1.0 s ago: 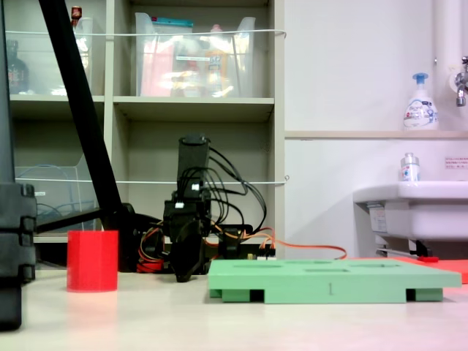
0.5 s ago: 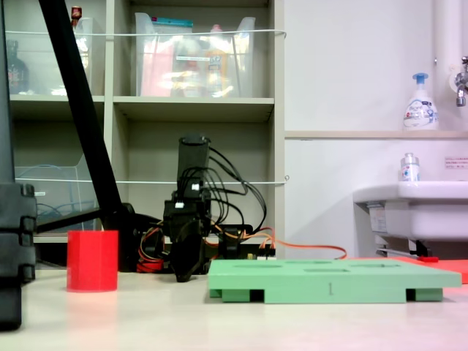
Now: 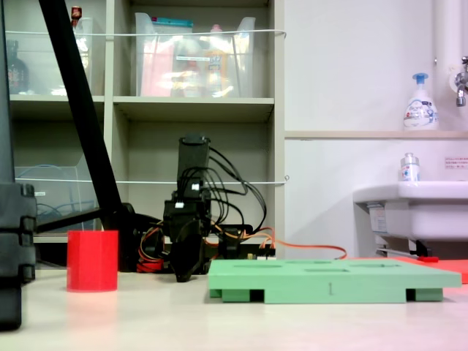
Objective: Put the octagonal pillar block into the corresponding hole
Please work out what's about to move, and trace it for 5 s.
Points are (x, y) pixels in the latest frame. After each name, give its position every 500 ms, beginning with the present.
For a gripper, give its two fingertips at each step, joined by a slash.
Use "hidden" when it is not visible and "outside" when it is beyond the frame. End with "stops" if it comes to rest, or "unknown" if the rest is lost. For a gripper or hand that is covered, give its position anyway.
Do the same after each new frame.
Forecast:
red octagonal pillar block: (92, 261) (92, 261) (92, 261) (92, 261) (92, 261) (92, 261) (95, 260) (97, 258) (149, 242) (214, 221) (270, 211)
gripper: (191, 315)/(190, 295) (176, 313)/(178, 297) (171, 249)/(178, 245) (156, 190)/(170, 182) (142, 202)/(149, 208) (138, 216)/(142, 236) (139, 232)/(139, 251) (142, 233)/(142, 252) (144, 218)/(147, 226) (171, 205)/(203, 206) (232, 201)/(280, 202)

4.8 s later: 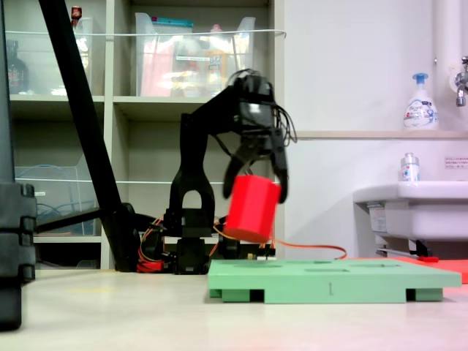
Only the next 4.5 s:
red octagonal pillar block: (252, 209) (296, 214) (303, 226) (308, 234) (310, 241) (310, 250) (308, 258) stops
gripper: (208, 204)/(257, 206) (244, 206)/(290, 209) (250, 217)/(294, 222) (260, 227)/(304, 231) (261, 231)/(305, 235) (259, 235)/(308, 239) (241, 185)/(313, 178) (184, 174)/(198, 134) (184, 309)/(183, 282) (189, 315)/(187, 295)

